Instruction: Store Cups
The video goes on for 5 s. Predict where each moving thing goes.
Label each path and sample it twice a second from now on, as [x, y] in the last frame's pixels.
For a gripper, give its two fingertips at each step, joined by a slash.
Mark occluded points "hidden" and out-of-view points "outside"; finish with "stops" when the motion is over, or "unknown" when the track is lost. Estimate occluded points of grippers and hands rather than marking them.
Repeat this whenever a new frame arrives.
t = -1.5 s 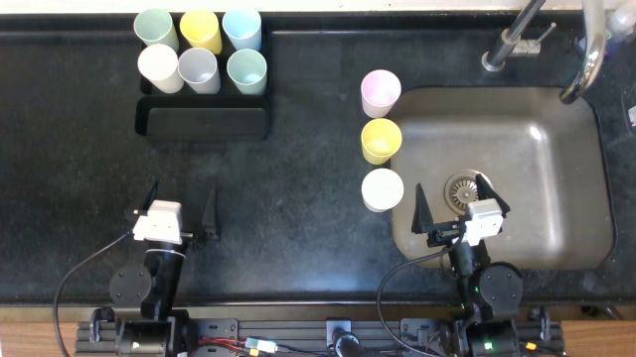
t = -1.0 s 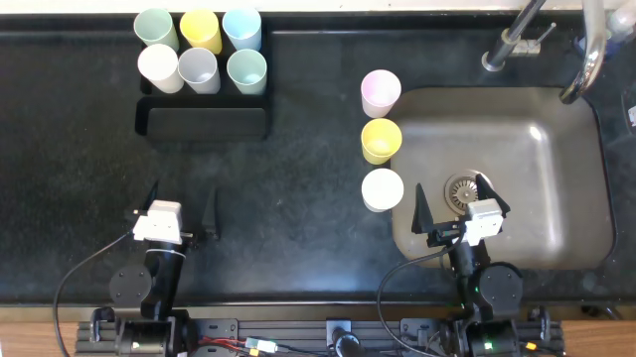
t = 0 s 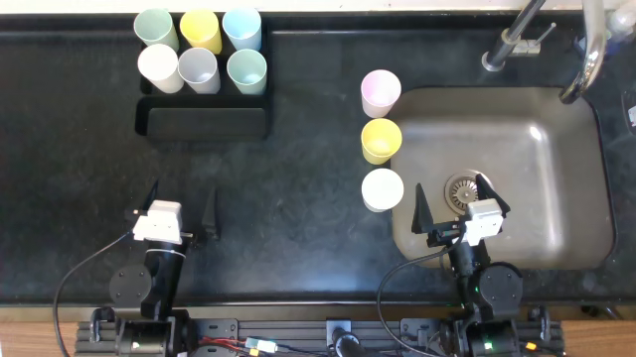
pink cup: [380, 93] [380, 93] [380, 93] [380, 93] [380, 93] [345, 90] [259, 84] [172, 77] [149, 99] [152, 107] [151, 110]
left gripper: [158, 179]/[216, 182] [161, 125]/[227, 134] [163, 70]/[239, 85] [282, 76]/[341, 81] [342, 92]/[375, 94] [321, 90]/[331, 91] [234, 83]/[243, 82] [147, 76]/[155, 74] [127, 101]/[135, 99] [130, 109]/[138, 107] [120, 112]/[157, 107]

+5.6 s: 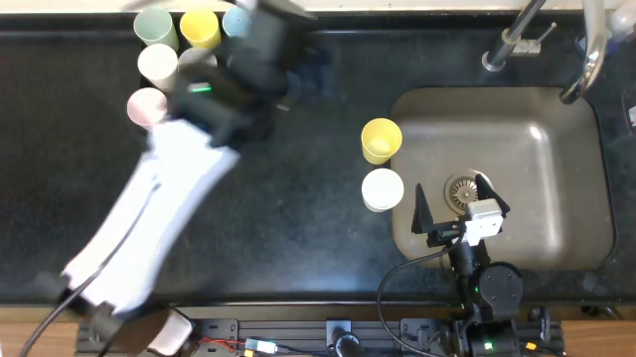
yellow cup: [381, 141] [381, 141] [377, 135] [298, 103] [188, 88] [196, 107] stops
left gripper: [248, 77]/[316, 85] [343, 131]/[388, 145] [355, 128]/[372, 134] [278, 97]/[286, 101] [169, 80]/[177, 85] [182, 96]/[188, 103] [183, 93]/[193, 108] [179, 89]/[195, 115] [103, 48]/[185, 55] [100, 94]/[168, 84] [140, 162]/[200, 162]

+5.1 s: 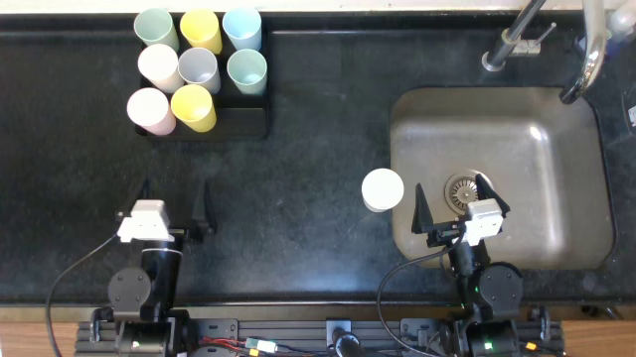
white cup: [382, 190] [382, 190] [382, 190] [382, 190] [382, 190] [382, 190] [384, 186] [374, 172] [322, 140] [247, 100] [244, 105]
right gripper: [418, 182]/[478, 174] [418, 182]/[478, 174] [418, 182]/[478, 174] [418, 185]/[477, 178] [409, 191]/[467, 188] [395, 198]/[452, 198] [397, 186]/[423, 184] [390, 171]/[399, 170] [337, 142]/[346, 140] [261, 104]/[269, 102] [258, 108]/[266, 106]

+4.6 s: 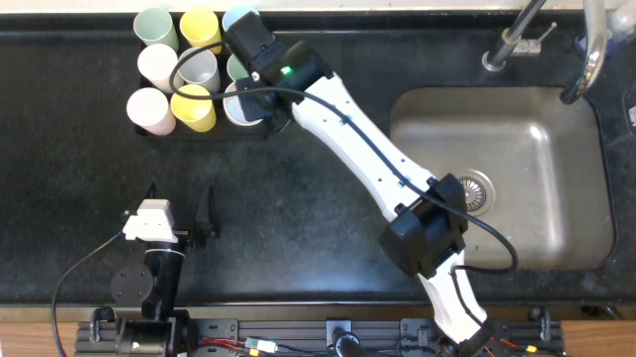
right gripper: [258, 107]/[266, 105] [258, 108]/[266, 106] [255, 111]/[270, 105] [248, 112]/[281, 100] [349, 110]/[413, 104] [433, 144]/[507, 144] [439, 170]/[505, 169] [430, 177]/[491, 173] [424, 179]/[485, 175] stops

